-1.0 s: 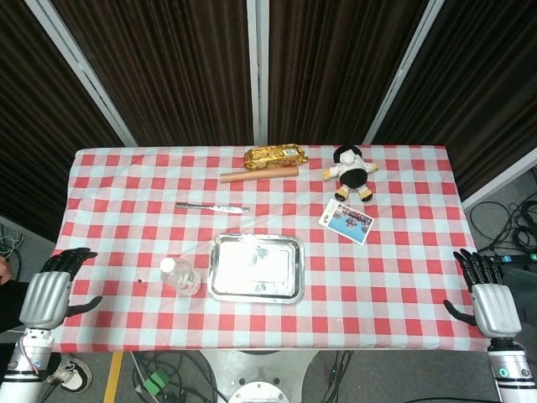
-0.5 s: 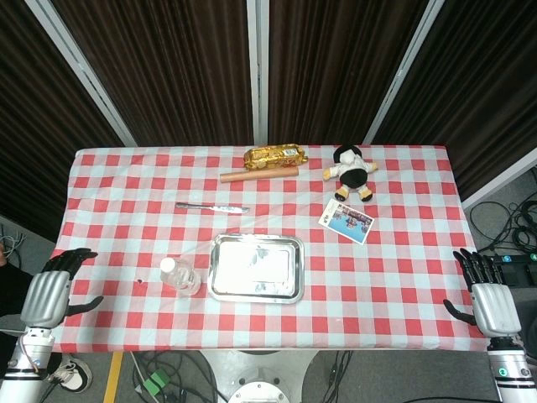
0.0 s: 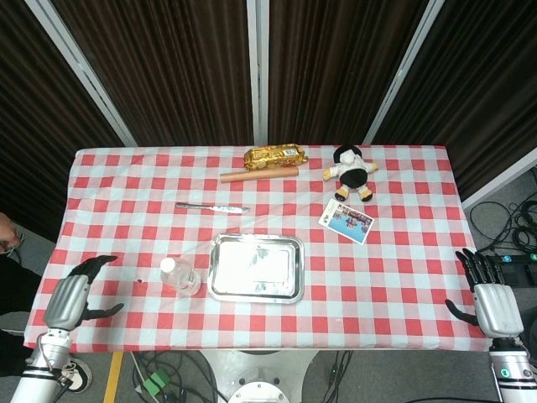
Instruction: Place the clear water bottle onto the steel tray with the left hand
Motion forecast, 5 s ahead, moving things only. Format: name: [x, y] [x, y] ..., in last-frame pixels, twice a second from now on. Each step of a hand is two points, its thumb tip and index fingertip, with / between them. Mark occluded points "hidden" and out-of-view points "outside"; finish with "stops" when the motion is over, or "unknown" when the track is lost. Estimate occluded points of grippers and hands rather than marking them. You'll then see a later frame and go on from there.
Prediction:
clear water bottle: [180, 276] [180, 276] [180, 276] [184, 275] [177, 275] [172, 233] [171, 221] [176, 226] [197, 231] [189, 229] [224, 249]
left robot hand: [123, 305]/[117, 258] [169, 298]/[160, 246] [188, 301]/[183, 249] [193, 294]/[190, 254] [191, 284]/[185, 260] [190, 246]/[184, 220] [188, 235]/[183, 208] [190, 236]/[185, 210] [209, 242]/[208, 216] [202, 240]/[200, 214] [235, 261]/[235, 234]

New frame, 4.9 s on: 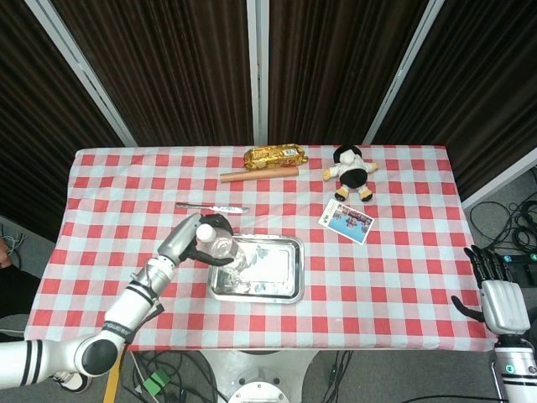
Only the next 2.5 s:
clear water bottle: [222, 247] [233, 256] [241, 262] [244, 264] stops
left robot hand: [232, 259]/[232, 233] [244, 267]/[243, 241] [251, 272]/[251, 244] [251, 273]/[255, 236] [243, 241]/[242, 189] [159, 227]/[155, 177]

